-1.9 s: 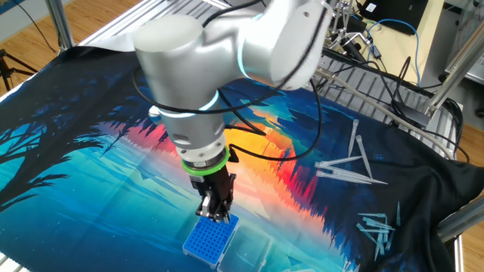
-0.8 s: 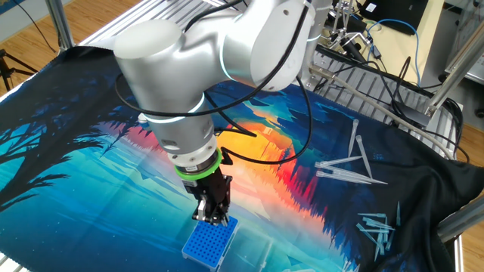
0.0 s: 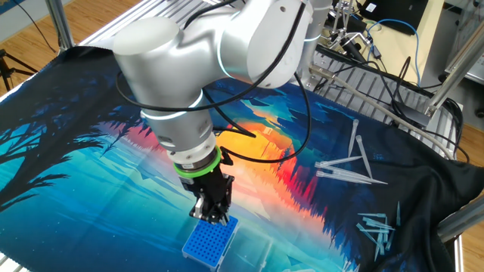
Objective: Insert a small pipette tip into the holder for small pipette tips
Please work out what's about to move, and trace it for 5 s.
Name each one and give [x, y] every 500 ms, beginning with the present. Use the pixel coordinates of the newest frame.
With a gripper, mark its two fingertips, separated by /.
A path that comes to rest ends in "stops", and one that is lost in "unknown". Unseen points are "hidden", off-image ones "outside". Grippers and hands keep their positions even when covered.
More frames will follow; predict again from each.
gripper: [225, 223]/[226, 222] [225, 224]/[225, 223] [222, 225]/[223, 224] [219, 227]/[220, 226] [218, 229]/[219, 227] [218, 229]/[218, 228] stops

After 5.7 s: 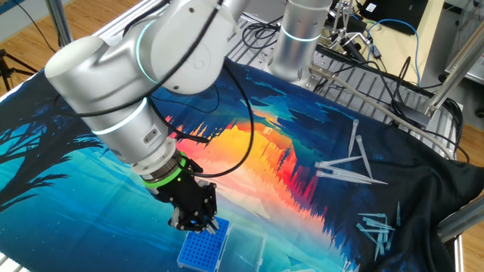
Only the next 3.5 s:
gripper: [216, 231]/[217, 230] [216, 232]/[217, 231] [216, 232]/[217, 231] [214, 235]/[219, 228] [215, 234]/[220, 227] [214, 235]/[223, 222] [221, 229]/[222, 226] [221, 228]/[221, 228]

